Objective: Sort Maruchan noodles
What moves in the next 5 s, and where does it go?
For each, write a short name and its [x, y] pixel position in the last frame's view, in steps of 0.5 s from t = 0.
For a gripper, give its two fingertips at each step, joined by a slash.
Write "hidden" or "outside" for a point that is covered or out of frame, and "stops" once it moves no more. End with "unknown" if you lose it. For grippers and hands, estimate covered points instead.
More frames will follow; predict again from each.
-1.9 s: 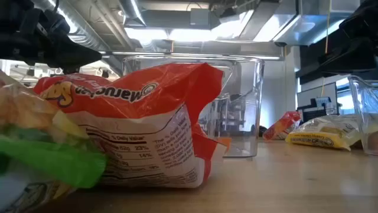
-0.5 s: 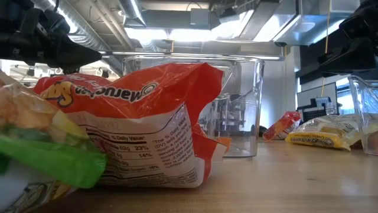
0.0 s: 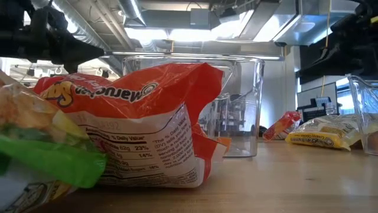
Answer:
red ramen packet: [282, 125] [282, 125] [282, 125] [282, 125] [282, 125] [283, 126] [283, 127] [281, 125] [271, 115] [269, 120] [270, 126]
robot's left gripper: [104, 50]/[104, 50] [102, 28]/[102, 27] [104, 34]/[103, 34] [104, 40]/[105, 39] [104, 39]/[104, 39] [104, 40]/[104, 39] [104, 41]/[104, 40] stops
robot's right gripper: [300, 72]/[300, 72] [296, 47]/[295, 47] [288, 38]/[288, 38] [276, 65]/[277, 67] [283, 102]/[299, 107] [277, 116]/[295, 119] [280, 123]/[287, 124] [276, 119]/[276, 119] [266, 104]/[266, 104] [261, 102]/[261, 102] [262, 107]/[273, 111]

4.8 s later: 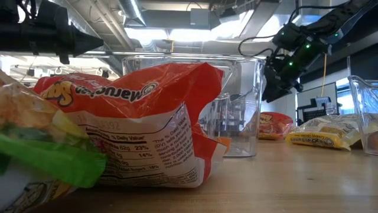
red ramen packet: [270, 125] [270, 126] [269, 126] [267, 123] [257, 95] [232, 56] [204, 45] hidden hidden [192, 108] [191, 118]
clear plastic bin: [372, 115] [366, 117] [361, 118] stops
robot's right gripper: [261, 100]/[266, 102] [261, 117]/[274, 123] [261, 126]/[270, 131] [262, 123]/[264, 125] [252, 89]/[254, 90] [227, 51]/[229, 52] [198, 42]/[199, 42] [190, 75]/[190, 75] [190, 97]/[189, 97] [191, 110]/[191, 109] [191, 111]/[190, 108]

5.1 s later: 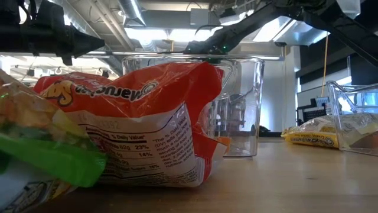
robot's left gripper: [105, 43]/[105, 43] [105, 43]/[105, 43] [105, 43]/[105, 43] [107, 46]/[107, 46] [118, 69]/[118, 68] [120, 83]/[120, 82] [120, 82]/[120, 82] [120, 82]/[120, 82] [120, 82]/[120, 82] [121, 81]/[121, 80] [121, 79]/[121, 79]
robot's right gripper: [191, 111]/[190, 107] [195, 98]/[194, 94] [226, 58]/[226, 59] [264, 65]/[264, 66] [291, 72]/[295, 74] [333, 99]/[341, 101] [354, 120]/[357, 119] [364, 131]/[367, 131] [366, 132]/[366, 132] [336, 115]/[336, 115] [348, 120]/[349, 119]

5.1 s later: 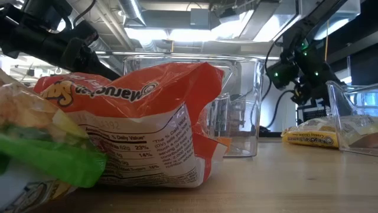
red ramen packet: hidden hidden hidden [331, 129] [305, 129] [299, 129] [299, 129] [295, 128] [291, 127] [278, 121] [278, 122]
yellow ramen packet: [328, 132] [328, 132] [327, 132] [322, 133] [314, 134] stops
robot's left gripper: [121, 79]/[121, 79] [121, 79]/[121, 79] [121, 79]/[121, 79] [123, 76]/[123, 76] [124, 72]/[124, 72] [124, 72]/[124, 71] [124, 72]/[124, 71] [124, 72]/[124, 72] [125, 71]/[125, 71] [128, 59]/[128, 59] [127, 62]/[127, 62]
robot's right gripper: [353, 123]/[355, 121] [364, 132]/[362, 130] [363, 132]/[362, 132] [326, 126]/[326, 126] [286, 119]/[286, 119] [293, 111]/[300, 109] [308, 125]/[320, 127] [296, 124]/[302, 128] [291, 123]/[291, 123] [276, 105]/[276, 105] [274, 109]/[276, 111]

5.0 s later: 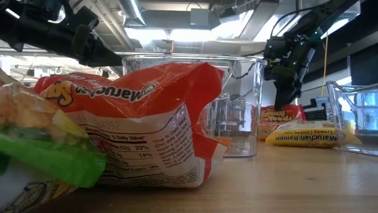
red ramen packet: [278, 122] [276, 130] [276, 130] [276, 130] [275, 129] [274, 129] [272, 128] [265, 117] [242, 97] [210, 76] [194, 90]
robot's right gripper: [274, 109]/[276, 111] [266, 98]/[272, 103] [270, 113]/[279, 115] [275, 124]/[283, 129] [270, 126]/[276, 132] [271, 128]/[276, 135] [269, 129]/[271, 136] [263, 117]/[264, 121] [237, 88]/[238, 90] [201, 70]/[203, 71] [188, 89]/[189, 90]

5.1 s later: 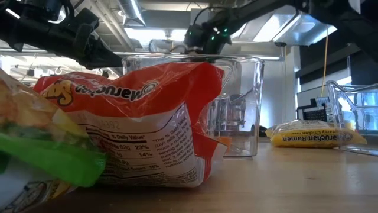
red ramen packet: [192, 95] [189, 106] [189, 112] stops
robot's left gripper: [127, 63]/[127, 63] [127, 64]/[127, 63] [127, 64]/[127, 63] [127, 64]/[127, 63] [127, 64]/[127, 63] [127, 65]/[128, 63] [134, 45]/[131, 36] [85, 39]/[72, 18] [53, 18]/outside [45, 36]/[21, 5] [48, 80]/[27, 59]
robot's right gripper: [189, 97]/[190, 96] [188, 111]/[189, 110] [187, 116]/[188, 114] [185, 115]/[187, 113] [193, 98]/[195, 96] [219, 75]/[220, 78] [233, 60]/[231, 67] [242, 13]/[233, 32] outside outside/[264, 42] [248, 40]/[252, 96]

